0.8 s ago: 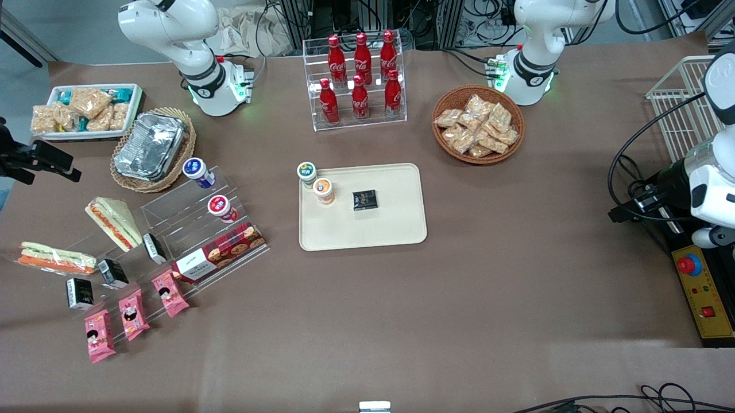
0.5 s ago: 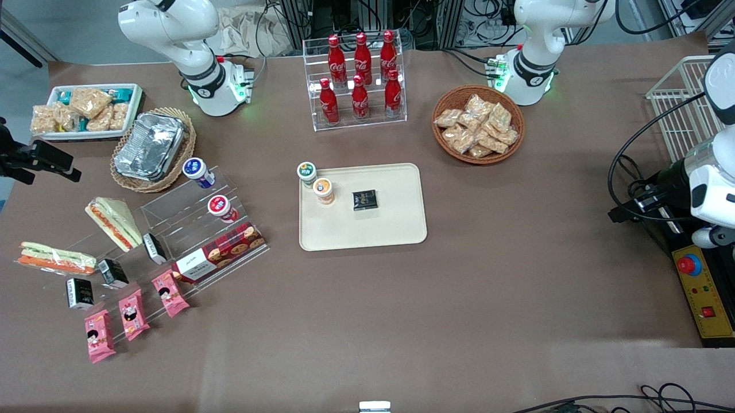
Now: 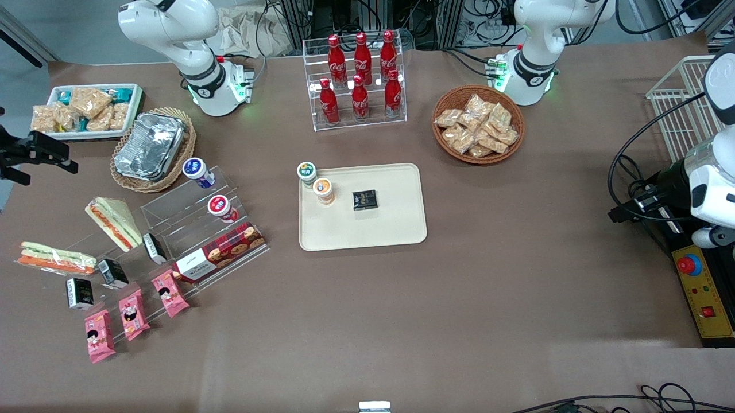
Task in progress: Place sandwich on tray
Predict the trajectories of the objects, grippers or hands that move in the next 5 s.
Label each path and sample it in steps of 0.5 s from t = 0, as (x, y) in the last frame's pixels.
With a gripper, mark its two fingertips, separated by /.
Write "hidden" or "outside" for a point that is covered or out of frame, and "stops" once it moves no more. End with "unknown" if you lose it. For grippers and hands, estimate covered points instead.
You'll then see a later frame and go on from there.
wrapped sandwich: (57, 259) (57, 259) (57, 259) (57, 259) (57, 259) (57, 259) (57, 259) (42, 265) (30, 238) (117, 226) (211, 216)
gripper: (33, 180)/(76, 170) (5, 204)/(44, 176) outside/(27, 195) (2, 247)/(31, 214) (8, 260)/(35, 228) (19, 275)/(42, 241) (44, 274)/(60, 246) (35, 269)/(45, 255) (10, 241)/(19, 228) (103, 239)/(107, 229) (197, 222)/(200, 212)

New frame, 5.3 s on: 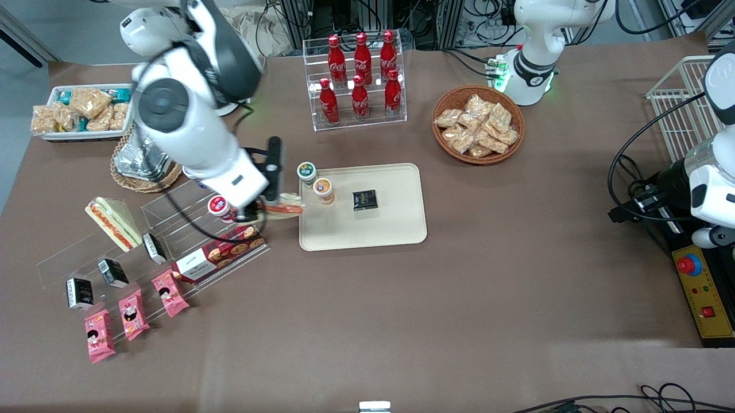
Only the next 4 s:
wrapped sandwich: (273, 209) (303, 216) (334, 223) (351, 227) stops
gripper: (261, 211)/(262, 201) (328, 222)/(328, 214) (362, 217)/(360, 210) (348, 229)/(347, 222) (348, 229)/(349, 220) (345, 240)/(348, 213) (279, 235)/(292, 202) (157, 241)/(194, 215) (73, 212)/(118, 205)

